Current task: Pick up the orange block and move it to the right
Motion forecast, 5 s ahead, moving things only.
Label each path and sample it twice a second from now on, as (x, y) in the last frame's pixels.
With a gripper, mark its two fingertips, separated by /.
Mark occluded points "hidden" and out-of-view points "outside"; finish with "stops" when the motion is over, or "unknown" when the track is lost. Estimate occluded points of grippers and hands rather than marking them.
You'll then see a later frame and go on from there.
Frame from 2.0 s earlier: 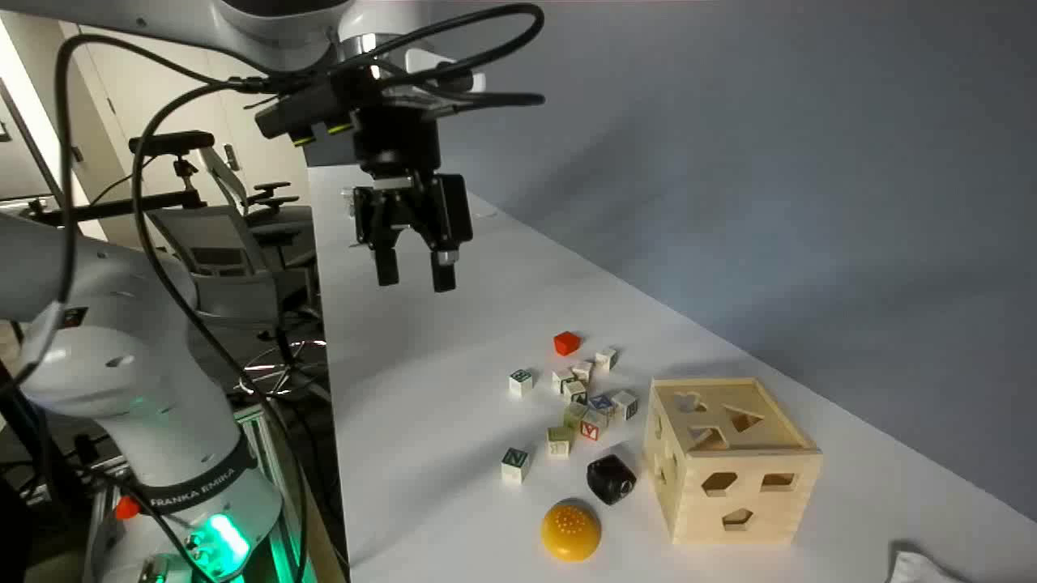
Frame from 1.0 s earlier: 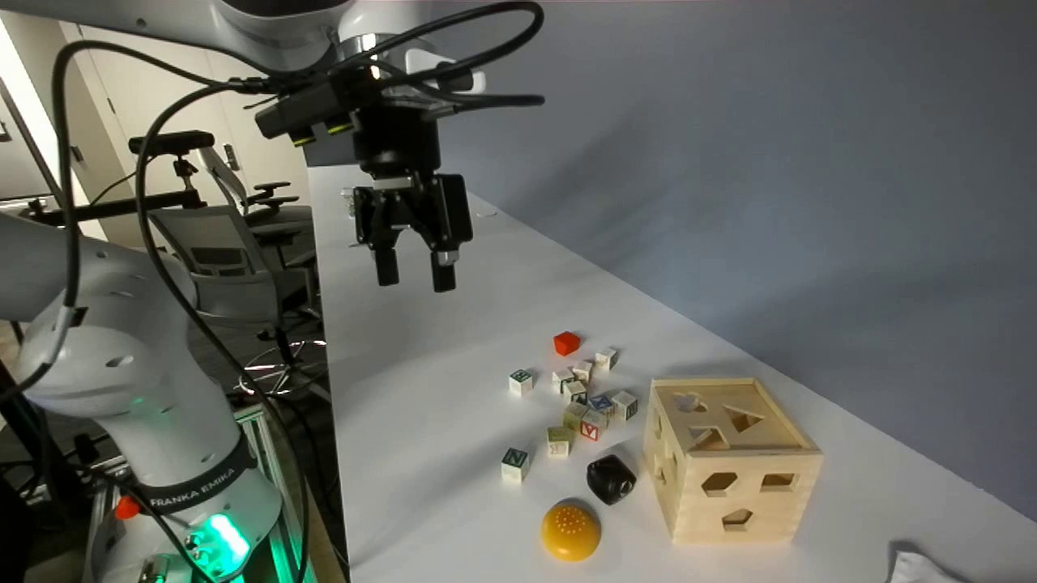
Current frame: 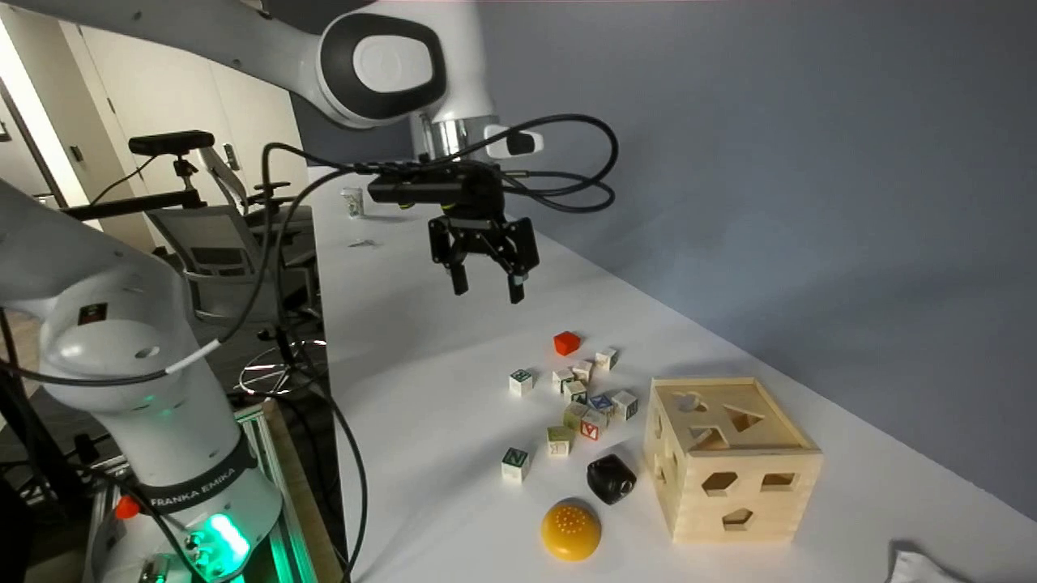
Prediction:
gripper: (517, 301)/(465, 294) (540, 308)/(489, 305) (544, 311)/(496, 304) (545, 311)/(496, 304) (542, 321)/(505, 311) (567, 336)/(538, 323) (575, 352)/(547, 338) (582, 345)/(553, 332) (587, 344)/(559, 331) (580, 354)/(561, 345) (570, 347)/(559, 342)

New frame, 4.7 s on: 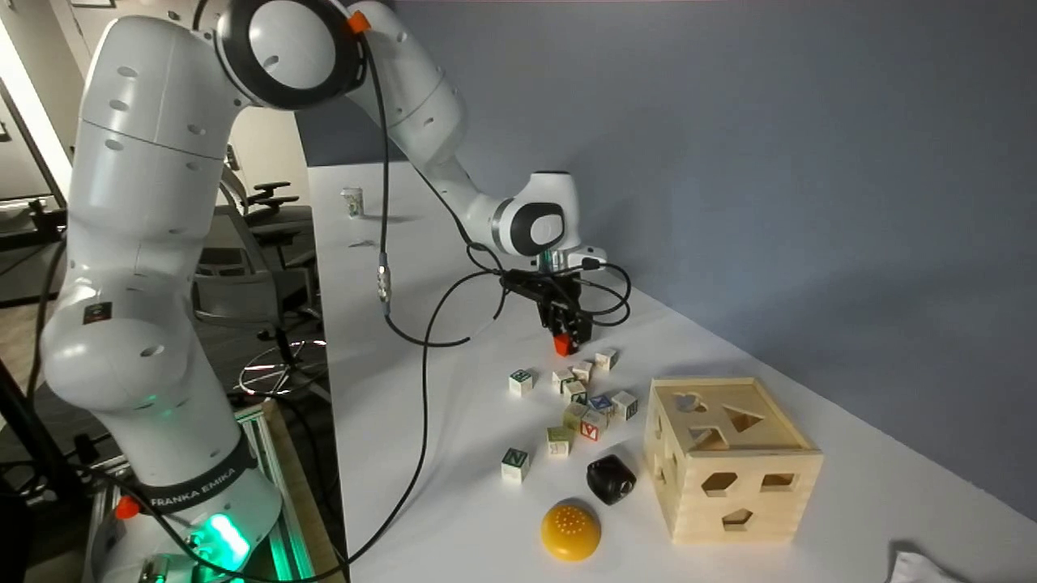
orange block: (565, 343) (567, 310) (575, 282) (594, 290) (620, 324) (609, 360) (616, 438) (621, 481) (625, 518) (629, 552) (633, 556)
gripper: (574, 355)/(561, 349) (570, 326)/(561, 320) (577, 294)/(574, 287) (587, 302)/(593, 295) (607, 343)/(623, 334) (592, 378)/(611, 370) (599, 455)/(620, 443) (607, 523)/(628, 505) (605, 552)/(627, 534) (613, 572)/(634, 553) (610, 578)/(647, 541)

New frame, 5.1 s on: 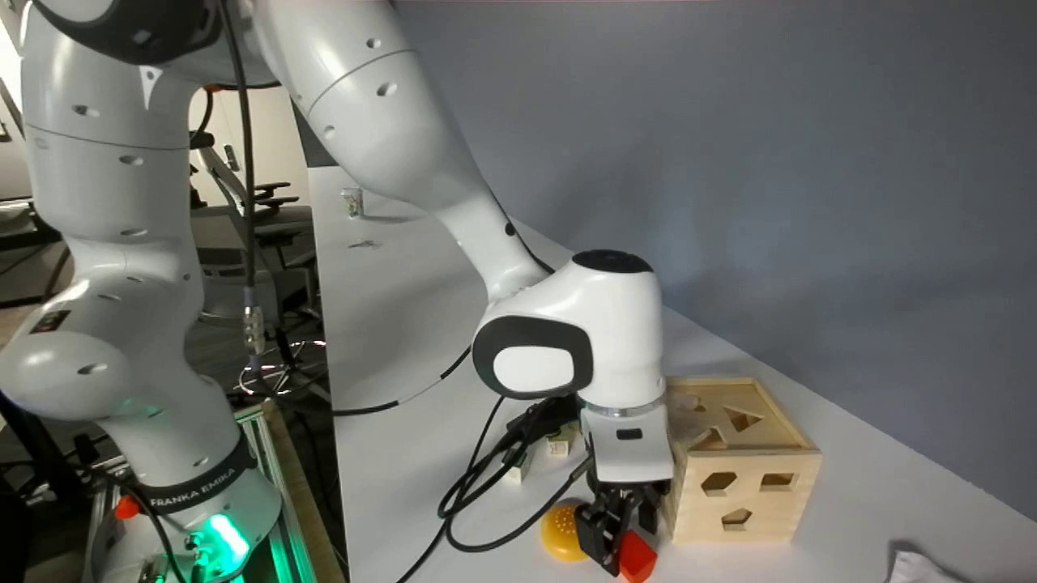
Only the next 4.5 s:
wooden shape sorter box: (728, 462) (728, 462) (728, 462) (728, 462) (742, 462) (756, 462) (779, 458) (792, 458) stops
gripper: (612, 570)/(647, 531) (601, 553)/(632, 514) (616, 535)/(637, 498) (666, 500)/(663, 484) (676, 478)/(676, 478) (715, 494)/(714, 494) (752, 494)/(752, 494) (749, 489)/(749, 488) (654, 447)/(640, 430) (560, 373)/(545, 349)

